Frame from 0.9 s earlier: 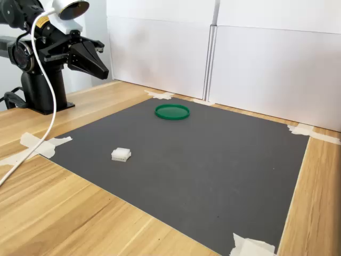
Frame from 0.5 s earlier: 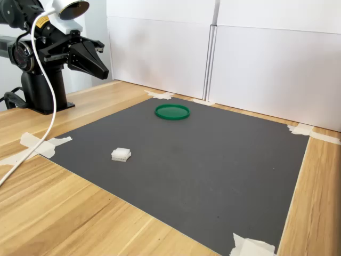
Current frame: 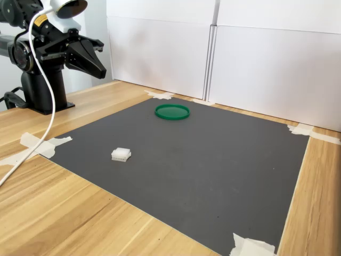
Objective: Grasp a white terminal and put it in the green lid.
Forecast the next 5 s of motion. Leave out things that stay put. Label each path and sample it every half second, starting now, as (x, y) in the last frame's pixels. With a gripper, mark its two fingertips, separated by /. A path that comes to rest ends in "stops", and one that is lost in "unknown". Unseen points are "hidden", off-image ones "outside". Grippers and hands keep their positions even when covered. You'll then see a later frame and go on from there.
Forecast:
gripper: (103, 76)/(103, 76) (98, 72)/(98, 72) (111, 76)/(111, 76) (110, 82)/(110, 82) (100, 81)/(100, 81) (113, 90)/(95, 90) (121, 112)/(106, 114) (137, 112)/(121, 121) (126, 113)/(96, 130) (136, 116)/(106, 135) (135, 136)/(108, 159)

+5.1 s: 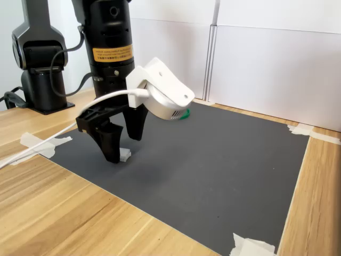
white terminal block: (121, 155) (121, 155) (121, 155) (120, 156) (124, 152) (146, 128) (168, 104) (181, 88) (174, 99) (172, 106) (173, 109)
gripper: (137, 136)/(111, 160) (140, 139)/(117, 165) (138, 141)/(116, 165) (132, 148)/(115, 167) (131, 150)/(120, 163) (141, 130)/(133, 141) (173, 99)/(175, 107) (182, 84)/(189, 89) (172, 96)/(179, 101) (172, 100)/(180, 105) (164, 96)/(176, 105)

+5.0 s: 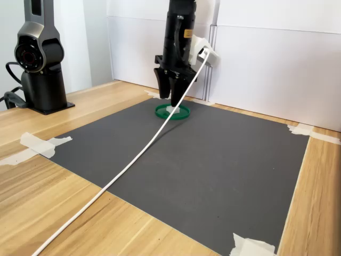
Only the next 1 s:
gripper: (164, 96)/(176, 105) (190, 51)/(190, 52) outside

